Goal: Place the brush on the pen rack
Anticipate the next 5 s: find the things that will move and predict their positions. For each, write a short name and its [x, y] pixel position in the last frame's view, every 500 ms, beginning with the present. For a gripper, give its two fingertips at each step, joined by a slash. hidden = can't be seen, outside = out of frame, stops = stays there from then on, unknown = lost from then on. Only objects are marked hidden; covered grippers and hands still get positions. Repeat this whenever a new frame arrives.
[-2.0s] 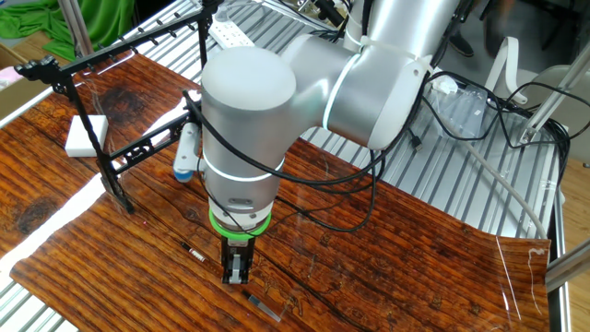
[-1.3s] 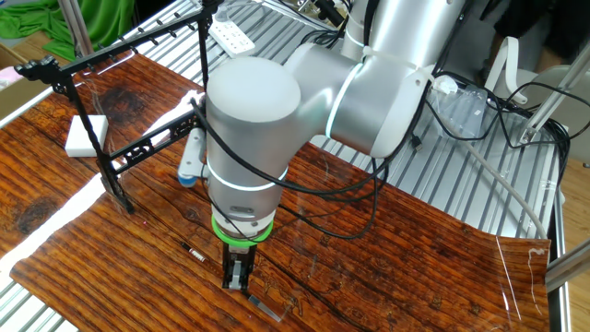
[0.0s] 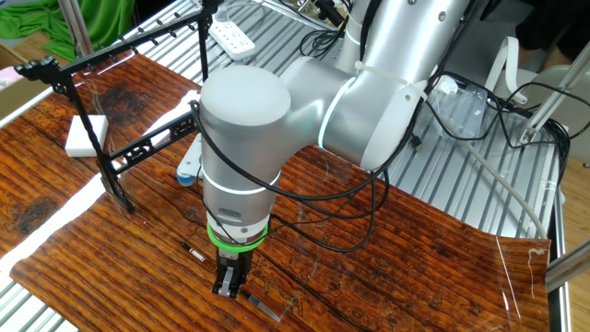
brown calligraphy brush with clear cap: [230, 281] [230, 281] [232, 280] [236, 275] [241, 271] [243, 268] [240, 272] stops
gripper: [236, 290]/[236, 290] [235, 291]/[235, 291] [234, 293]/[234, 293] [234, 293]/[234, 293] [233, 297]/[236, 288] [232, 295]/[236, 286] [231, 297]/[238, 279] [237, 289]/[243, 270] stops

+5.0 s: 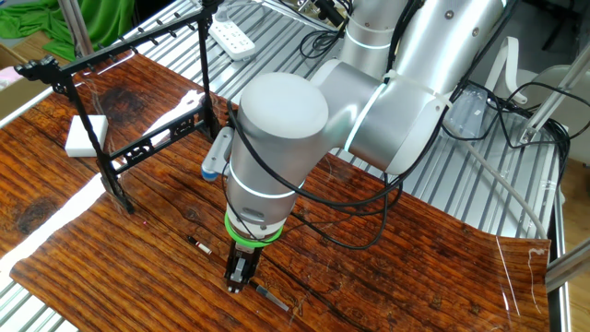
brown calligraphy brush with clear cap: [238, 273] [238, 273] [236, 274] [234, 275] [232, 276] [232, 274] [232, 273] [230, 272] [227, 267] [221, 262] [215, 258]
gripper: [238, 284]/[244, 266] [238, 286]/[245, 267] [239, 285]/[245, 267] [240, 282]/[243, 271] [241, 278]/[242, 275] [241, 278]/[242, 275] [241, 276]/[242, 274] [240, 273]/[241, 271] [236, 271]/[236, 268] [231, 265]/[231, 262] [223, 261]/[224, 258]

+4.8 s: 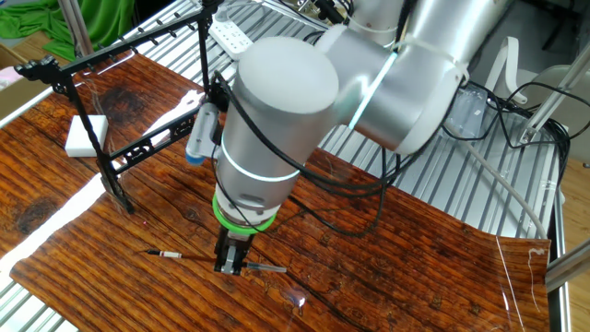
brown calligraphy brush with clear cap: [217, 261] [212, 254] [207, 251] [202, 246] [200, 243] stops
gripper: [226, 263]/[226, 260] [222, 257]/[223, 254] [215, 253]/[216, 250] [208, 249]/[209, 246] [210, 245]/[210, 242] [205, 245]/[206, 242] stops

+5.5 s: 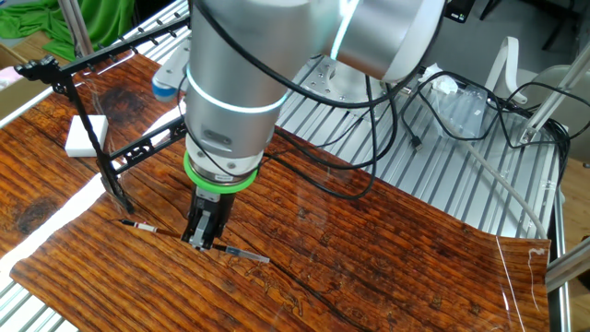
brown calligraphy brush with clear cap: [195, 242] [195, 240] [195, 240] [194, 241] [194, 242] [195, 240] [195, 240] [195, 242] [200, 223] [205, 203] [207, 194]
gripper: [203, 246]/[205, 243] [203, 244]/[204, 242] [203, 245]/[204, 242] [202, 246]/[203, 243] [202, 246]/[204, 243] [203, 245]/[204, 242] [203, 245]/[204, 242] [203, 246]/[204, 243] [209, 231]/[210, 229] [214, 205]/[215, 202] [216, 198]/[217, 196]

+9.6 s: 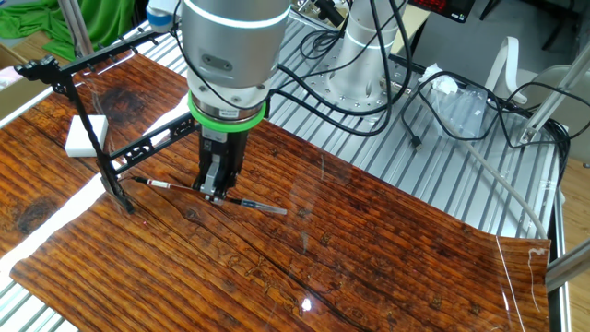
brown calligraphy brush with clear cap: [211, 196] [214, 192] [218, 189] [219, 183] [219, 161] [219, 138] [221, 126] [221, 113] [218, 100] [218, 97] [216, 94]
gripper: [218, 200]/[219, 197] [218, 200]/[219, 198] [225, 199]/[226, 196] [228, 181]/[229, 179] [230, 158]/[231, 155] [228, 142]/[228, 140] [230, 126]/[230, 124] [231, 113]/[232, 111] [229, 105]/[229, 103] [227, 103]/[228, 101] [225, 100]/[226, 97]

